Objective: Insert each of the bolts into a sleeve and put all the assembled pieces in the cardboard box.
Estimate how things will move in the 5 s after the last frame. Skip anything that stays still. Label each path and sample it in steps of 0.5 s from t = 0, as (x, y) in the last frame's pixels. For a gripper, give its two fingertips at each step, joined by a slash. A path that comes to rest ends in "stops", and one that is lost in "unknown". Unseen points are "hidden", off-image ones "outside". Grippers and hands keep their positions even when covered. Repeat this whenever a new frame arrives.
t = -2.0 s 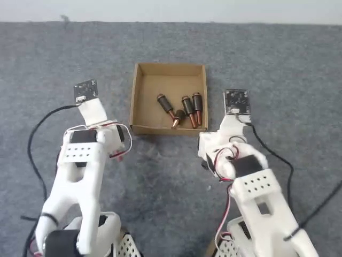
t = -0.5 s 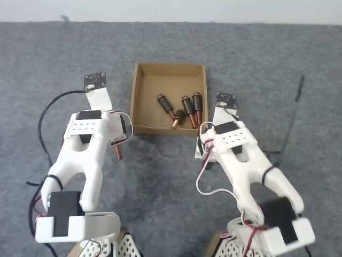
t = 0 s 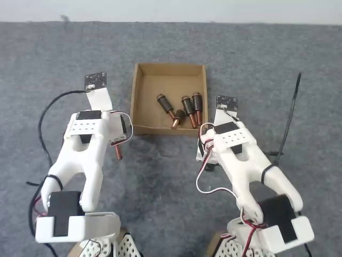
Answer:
copper bolt: (115, 143) (115, 143) (115, 141) (115, 141) (115, 141) (115, 141) (118, 136) (134, 110) (149, 84) (159, 80) (166, 91)
black sleeve: (211, 163) hidden hidden (201, 56) (195, 72) (186, 100) (178, 122) stops
left gripper: (107, 138)/(118, 136) (108, 138)/(118, 136) (112, 136)/(118, 135) (112, 136)/(118, 135) (112, 136)/(118, 135) (112, 136)/(118, 135) (115, 131)/(121, 130) (129, 106)/(137, 106) (144, 82)/(153, 82) (154, 79)/(163, 79) (161, 90)/(170, 92)
right gripper: (207, 163)/(215, 162) (221, 146)/(229, 146) (219, 100)/(228, 99) (203, 69)/(212, 68) (190, 74)/(200, 71) (181, 103)/(191, 98) (173, 125)/(183, 119) stops

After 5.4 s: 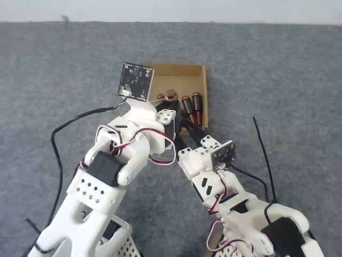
copper bolt: (171, 100) (171, 97) (171, 95) (171, 95) (173, 102) (176, 113) (177, 114) (182, 118) stops
left gripper: (166, 99)/(176, 101) (166, 97)/(176, 99) (166, 94)/(176, 96) (167, 95)/(176, 96) (168, 102)/(178, 104) (172, 112)/(181, 115) (172, 114)/(182, 117) (171, 115)/(186, 121) (153, 108)/(177, 117) (115, 111)/(141, 111) (91, 131)/(116, 127)

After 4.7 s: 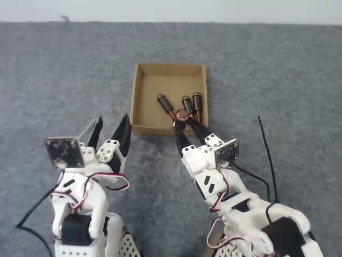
copper bolt: (181, 118) (181, 118) (182, 117) (182, 115) (182, 103) (182, 91) (180, 92) (178, 98) stops
black sleeve: (181, 122) (181, 122) (181, 121) (182, 120) hidden hidden hidden (179, 94) stops
left gripper: (100, 116)/(127, 114) (85, 141)/(109, 136) (86, 147)/(99, 145) (87, 153)/(91, 152) stops
right gripper: (176, 125)/(186, 119) (176, 125)/(186, 119) (176, 123)/(187, 118) (177, 119)/(188, 114) (177, 106)/(188, 102) (178, 93)/(187, 89) (176, 93)/(185, 90) (179, 97)/(191, 94) (189, 105)/(203, 102) (214, 126)/(227, 124) (235, 149)/(246, 148)

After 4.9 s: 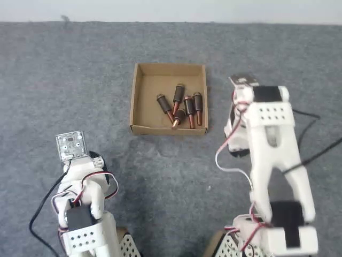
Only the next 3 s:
right gripper: (234, 148)/(246, 147) (237, 153)/(247, 152) (240, 157)/(248, 156) (242, 161)/(249, 161) (240, 167)/(246, 166) (238, 172)/(244, 171) (236, 176)/(242, 176)

